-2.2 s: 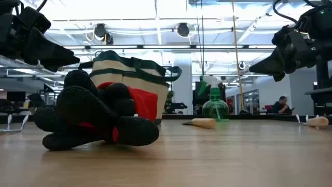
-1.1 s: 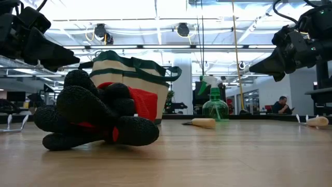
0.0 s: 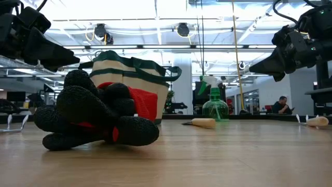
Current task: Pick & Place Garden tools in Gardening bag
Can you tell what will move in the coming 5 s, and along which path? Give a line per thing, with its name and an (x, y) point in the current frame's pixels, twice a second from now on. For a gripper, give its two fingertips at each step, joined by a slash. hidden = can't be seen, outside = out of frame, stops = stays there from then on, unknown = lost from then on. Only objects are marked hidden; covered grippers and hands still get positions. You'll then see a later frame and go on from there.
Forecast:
robot's left gripper: (80, 60)/(74, 54) (80, 60)/(74, 54) (80, 60)/(74, 54) (82, 61)/(78, 57) (83, 55)/(80, 46) (77, 38)/(66, 26) outside outside outside outside (130, 2)/outside

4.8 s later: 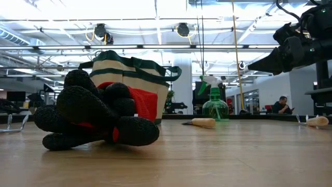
red and black gardening gloves: (98, 113) (98, 113) (98, 113) (98, 113) (98, 113) (98, 113) (98, 113) (87, 105) (94, 109) (87, 100) (81, 58)
robot's left gripper: outside (122, 37)/(144, 21) (126, 46)/(148, 30) (116, 53)/(159, 22) (116, 55)/(154, 29) (109, 71)/(153, 48) (111, 85)/(156, 66) (104, 117)/(152, 108) (94, 128)/(144, 121) (101, 126)/(121, 123) (78, 75)/(83, 70)

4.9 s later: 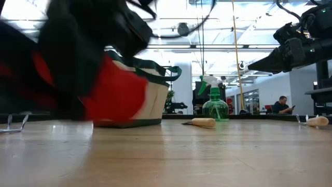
red and black gardening gloves: (65, 73) (148, 1) (137, 6) (124, 34) (132, 44) (132, 47) (132, 49) (135, 55) (137, 59) (133, 60) hidden
robot's left gripper: (79, 96)/(84, 93) outside (153, 17)/(155, 15) (132, 41)/(134, 40) (136, 55)/(139, 54) (135, 58)/(138, 58) (135, 58)/(138, 58) (137, 65)/(139, 65) (135, 67)/(139, 67) (127, 65)/(134, 65) (120, 60)/(130, 58)

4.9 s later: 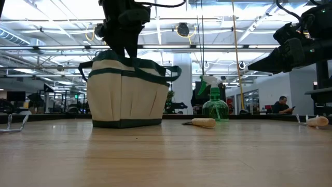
robot's left gripper: (122, 61)/(132, 61) (116, 39)/(126, 31) (106, 17)/(114, 5) (94, 16)/outside (81, 29)/(82, 9) (72, 24)/(70, 4) (69, 33)/(67, 15) (69, 33)/(66, 14) (70, 34)/(67, 17) (72, 38)/(66, 21) (68, 20)/outside
robot's right gripper: (248, 68)/(248, 68) (246, 59)/(246, 59) (246, 42)/(246, 42) (247, 32)/(247, 32) (247, 35)/(247, 35) (235, 42)/(235, 42) (213, 37)/(213, 37) (208, 37)/(208, 37) (205, 45)/(206, 48) (200, 50)/(204, 53) (203, 64)/(208, 68)

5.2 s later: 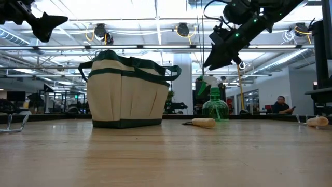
green spray bottle: (214, 101) (214, 101) (214, 101) (214, 101) (212, 100) (211, 96) (198, 67) (177, 26) (153, 17) (144, 38) (144, 50)
robot's left gripper: (68, 19)/outside (68, 20)/outside (68, 20)/outside (68, 20)/outside (68, 20)/outside (68, 21)/outside (68, 22)/outside (66, 28)/(51, 2) (66, 28)/(49, 3) stops
robot's right gripper: (204, 65)/(209, 69) (207, 71)/(212, 72) (204, 85)/(209, 85) (204, 85)/(208, 85) (205, 84)/(206, 84) (204, 76)/(205, 77) (199, 51)/(200, 52) (188, 3)/(188, 5) outside (153, 19)/(153, 21) (156, 26)/(156, 28)

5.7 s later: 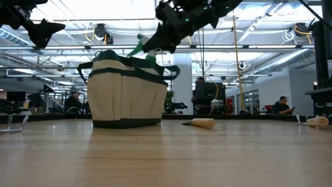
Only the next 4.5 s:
green spray bottle: (144, 67) (145, 74) (145, 73) (144, 73) (143, 74) (143, 75) (142, 75) (139, 75) (132, 73) (135, 74)
robot's right gripper: (144, 49)/(145, 50) (144, 56)/(145, 58) (144, 57)/(147, 60) (142, 53)/(146, 57) (141, 51)/(146, 56) (140, 50)/(146, 54) (139, 47)/(145, 51) (139, 45)/(145, 49) (157, 37)/(161, 42) (182, 49)/(187, 57)

